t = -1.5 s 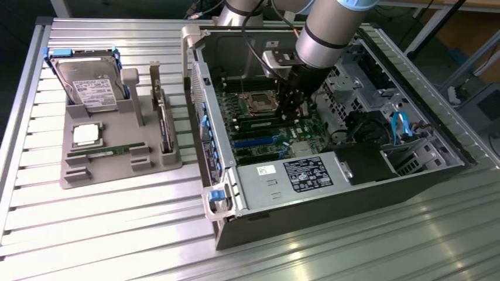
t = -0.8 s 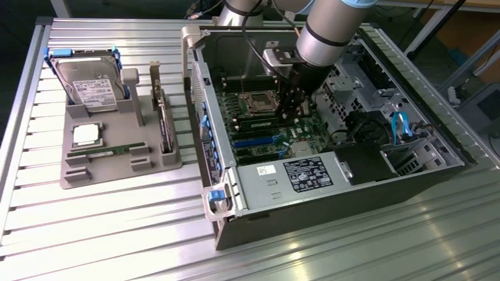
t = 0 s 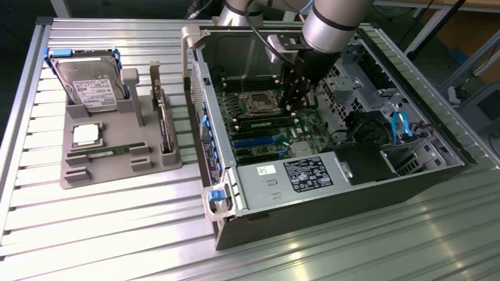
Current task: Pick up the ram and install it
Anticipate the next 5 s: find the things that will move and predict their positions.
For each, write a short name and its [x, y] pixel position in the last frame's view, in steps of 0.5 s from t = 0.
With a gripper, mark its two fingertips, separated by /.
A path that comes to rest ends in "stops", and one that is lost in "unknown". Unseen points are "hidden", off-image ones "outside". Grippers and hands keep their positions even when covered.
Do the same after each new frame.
black robot gripper: [287, 112]/[286, 108] [289, 109]/[287, 104] [291, 105]/[289, 101] [292, 103]/[290, 98] [293, 100]/[291, 95] [295, 97]/[293, 92] [297, 94]/[295, 89] stops

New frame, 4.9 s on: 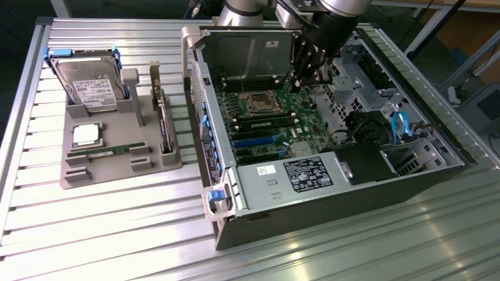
black robot gripper: [296, 90]/[296, 88] [300, 89]/[300, 88] [304, 89]/[304, 88] [308, 89]/[308, 87] [311, 88]/[311, 87] [308, 93]/[308, 92] [306, 98]/[306, 96] [304, 101]/[304, 100] [301, 107]/[301, 105] [298, 111]/[298, 109] [297, 114]/[297, 112]

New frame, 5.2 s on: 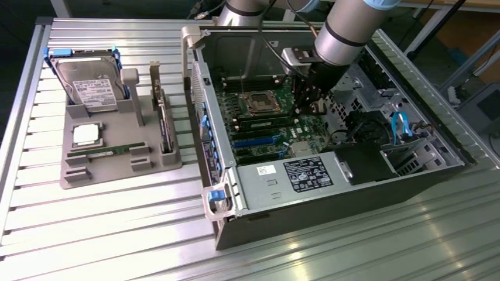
black robot gripper: [296, 115]/[296, 113] [298, 115]/[298, 113] [298, 115]/[298, 114] [298, 116]/[298, 115] [298, 116]/[298, 115] [298, 116]/[298, 115] [298, 116]/[298, 114] [298, 115]/[298, 114] [298, 115]/[298, 113] [294, 115]/[294, 113] [283, 116]/[283, 114]

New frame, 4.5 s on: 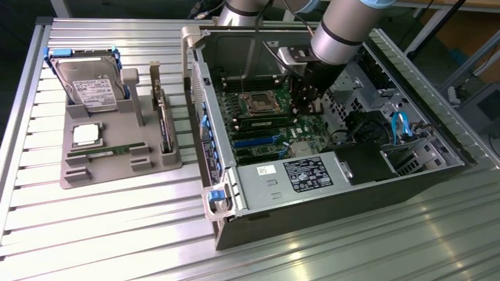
black robot gripper: [294, 115]/[294, 113] [283, 116]/[283, 114] [279, 116]/[279, 114] [278, 116]/[278, 114] [278, 116]/[278, 114] [275, 116]/[275, 114] [270, 116]/[270, 115] [264, 117]/[264, 115] [261, 117]/[261, 116] stops

